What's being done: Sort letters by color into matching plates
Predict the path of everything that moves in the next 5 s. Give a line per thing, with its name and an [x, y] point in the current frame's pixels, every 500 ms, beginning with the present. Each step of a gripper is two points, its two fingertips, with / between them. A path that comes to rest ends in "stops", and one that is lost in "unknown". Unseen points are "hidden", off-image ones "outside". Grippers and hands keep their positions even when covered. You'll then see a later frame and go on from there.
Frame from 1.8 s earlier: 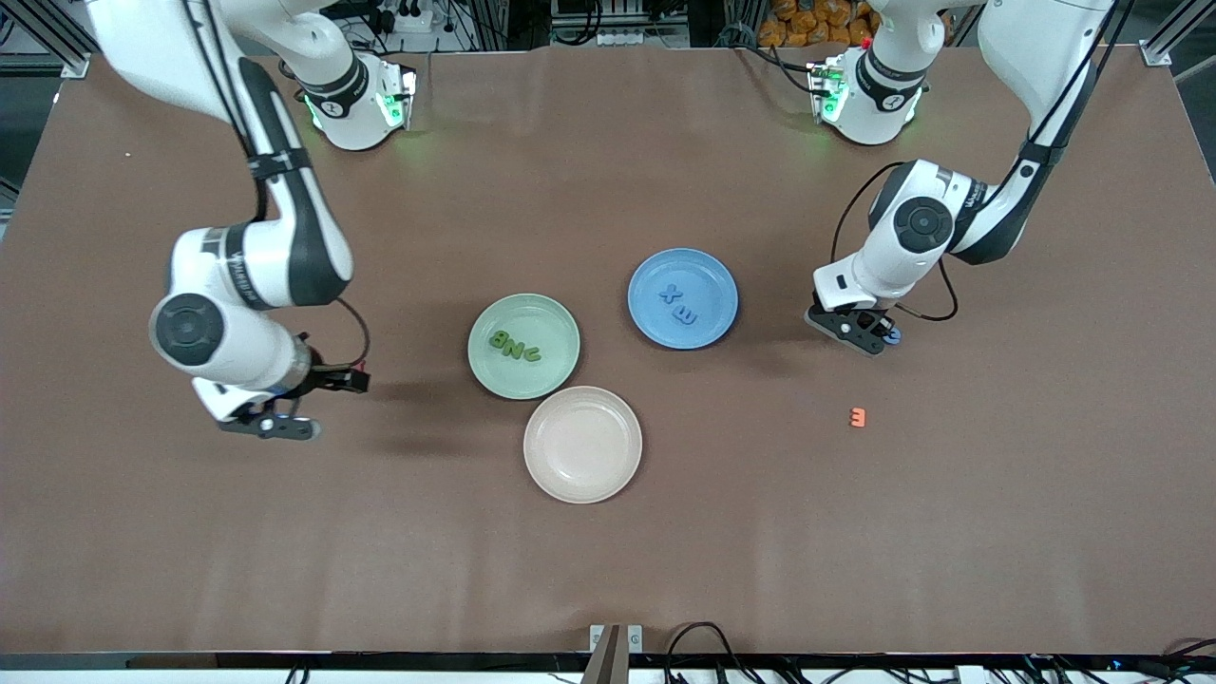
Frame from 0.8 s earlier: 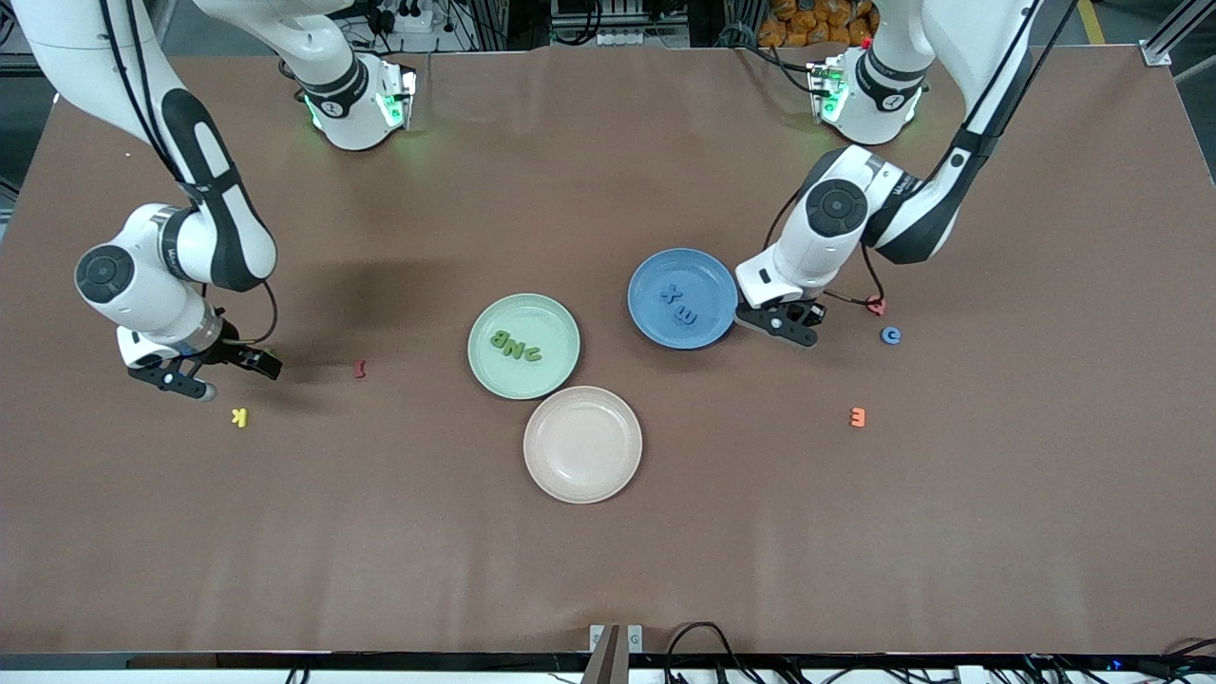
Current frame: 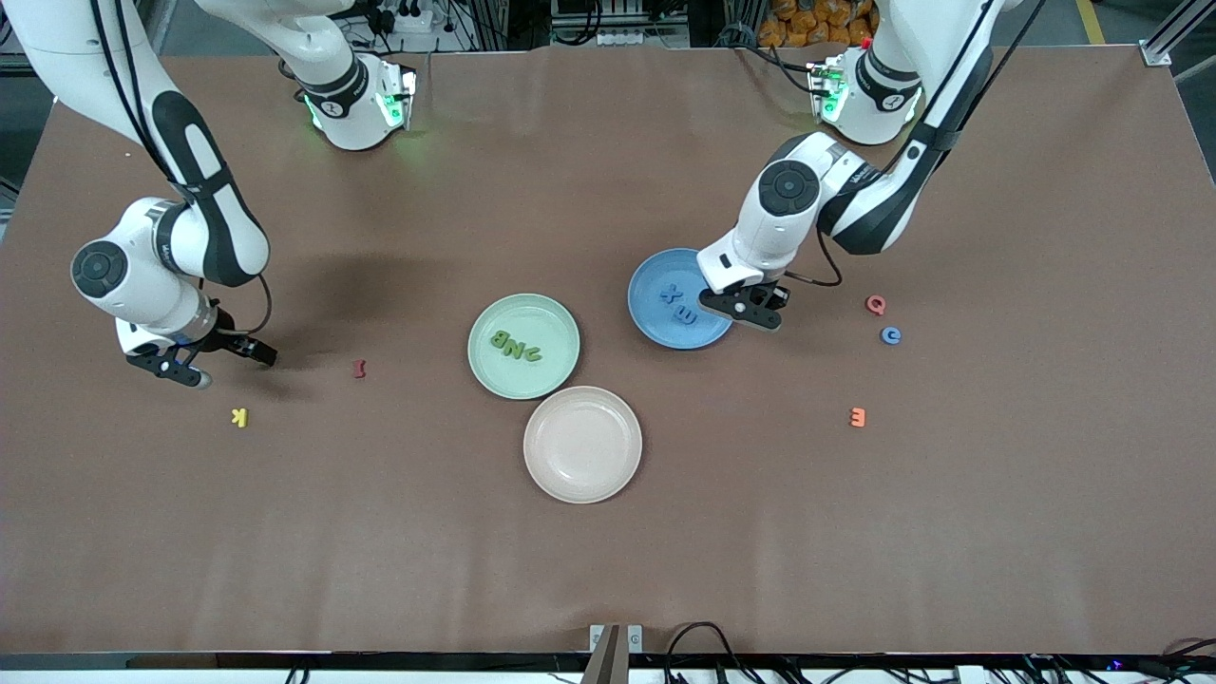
robot's left gripper: [727, 304]/[746, 311] [702, 297]/[721, 302] [684, 291]/[706, 297] [678, 291]/[726, 302] [706, 305]/[758, 313] [750, 323]/[804, 330] [789, 333]/[843, 338] [811, 334]/[865, 336] [847, 343]/[901, 340] [853, 346]/[906, 343] [870, 346]/[922, 340]
robot's right gripper: [227, 345]/[270, 361] [239, 348]/[281, 363] [244, 351]/[284, 366] [245, 352]/[284, 366] [255, 356]/[282, 365] [258, 358]/[274, 364] [259, 359]/[271, 363] [261, 358]/[274, 362] [260, 366]/[273, 368] [290, 373]/[305, 374] [357, 372]/[372, 371]

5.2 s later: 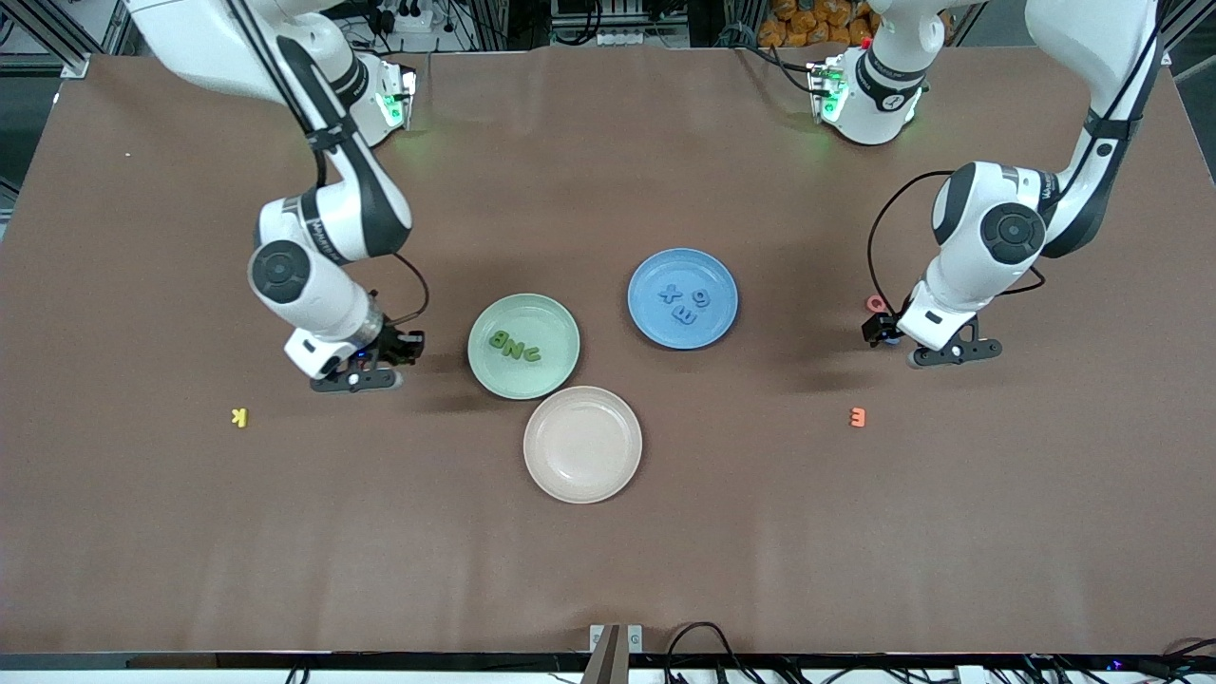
robot's left gripper: [873, 344]/[924, 337] [872, 337]/[922, 332] [881, 340]/[926, 337] [877, 341]/[916, 338] [881, 342]/[916, 339] [880, 342]/[913, 339] [886, 343]/[904, 342] [886, 344]/[903, 342] [886, 351]/[904, 350] [871, 363]/[890, 363] [835, 360]/[854, 363]
robot's right gripper: [393, 362]/[409, 361] [464, 344]/[479, 343] [503, 342]/[521, 341] [477, 350]/[527, 348] [387, 372]/[442, 367] [288, 396]/[345, 394] [220, 405]/[279, 404] [175, 410]/[236, 409] [127, 382]/[192, 383] [64, 334]/[137, 337] [3, 277]/[85, 280]

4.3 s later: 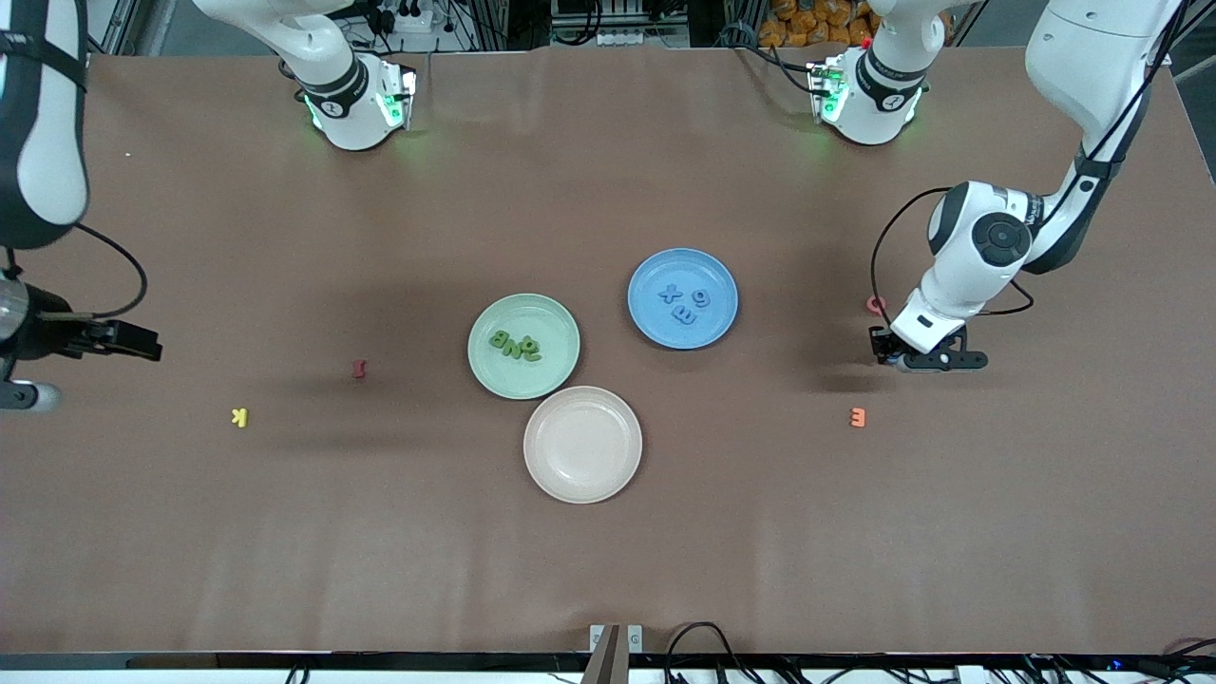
robot's left gripper: [881, 360]/[900, 360] [848, 363]/[868, 366] [803, 351]/[823, 355] [741, 321]/[760, 325] [704, 300]/[723, 304] [667, 278]/[685, 282] [654, 281]/[693, 284] [661, 288]/[712, 288] [709, 303]/[768, 302] [764, 316]/[829, 319] [836, 313]/[907, 315]
robot's right gripper: [86, 352]/[157, 354] [22, 292]/[101, 295] outside/[81, 277] [13, 263]/[93, 269] [27, 265]/[105, 272] [31, 267]/[110, 274] [39, 272]/[116, 279] stops

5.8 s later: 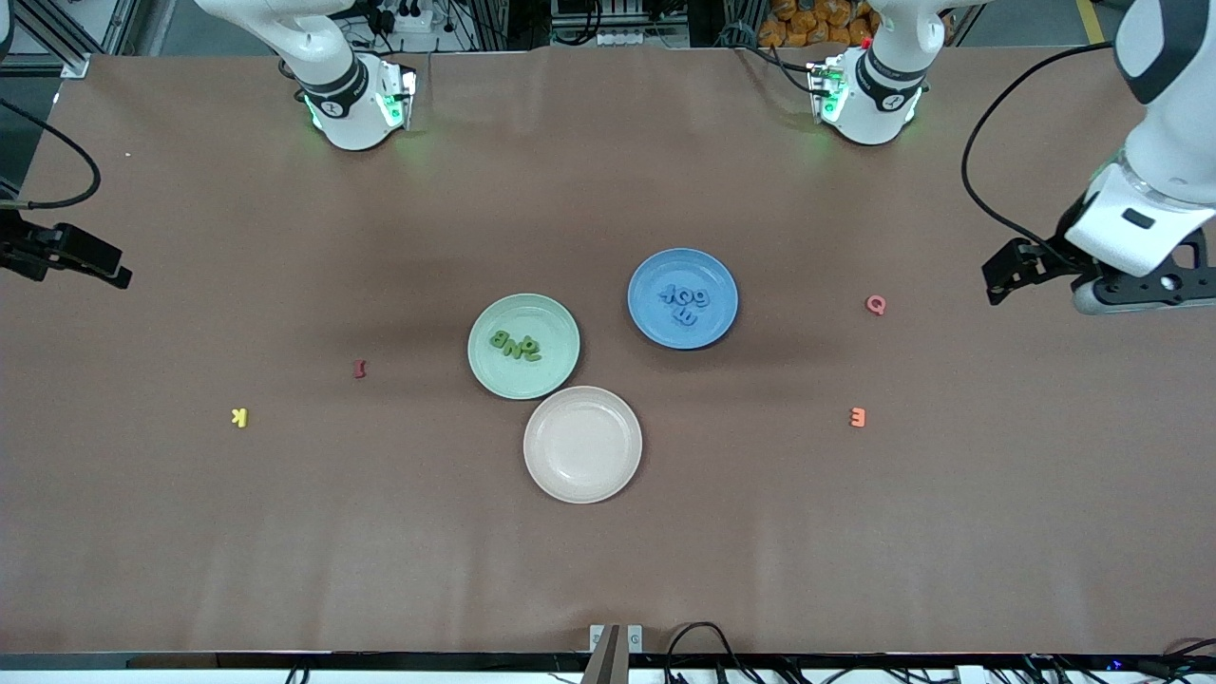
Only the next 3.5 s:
robot's left gripper: [992, 300]/[1069, 294] [1035, 298]/[1115, 299] [1025, 291]/[1104, 293] [1025, 278]/[1108, 282] [1016, 277]/[1099, 282] [1011, 276]/[1093, 283] [1008, 278]/[1088, 281] [1023, 280]/[1103, 281]

